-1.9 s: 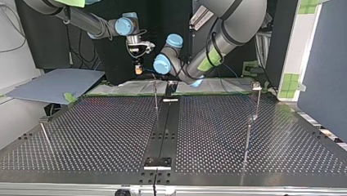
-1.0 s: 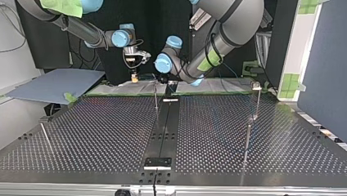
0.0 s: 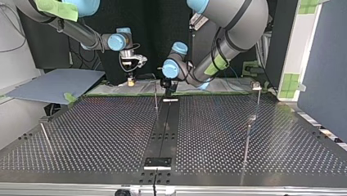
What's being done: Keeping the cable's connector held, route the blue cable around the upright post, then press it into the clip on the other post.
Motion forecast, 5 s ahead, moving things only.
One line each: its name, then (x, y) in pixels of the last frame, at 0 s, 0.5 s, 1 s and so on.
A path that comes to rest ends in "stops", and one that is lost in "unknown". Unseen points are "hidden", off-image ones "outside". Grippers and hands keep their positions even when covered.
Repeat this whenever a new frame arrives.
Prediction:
robot's left gripper: (162, 88) (164, 87) (164, 89) (167, 96) (169, 96) (168, 92) (168, 92) (167, 95) (166, 94) (166, 95) (163, 93)
robot's right gripper: (132, 82) (131, 82) (129, 85) (125, 89) (120, 91) (120, 91) (118, 90) (117, 93) stops

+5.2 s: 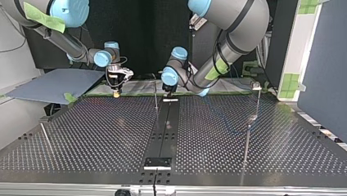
robot's left gripper: (165, 91) (164, 82) (159, 79) (158, 78) (157, 77) (153, 71) (161, 69) (169, 66) (176, 65) (183, 60) (185, 59)

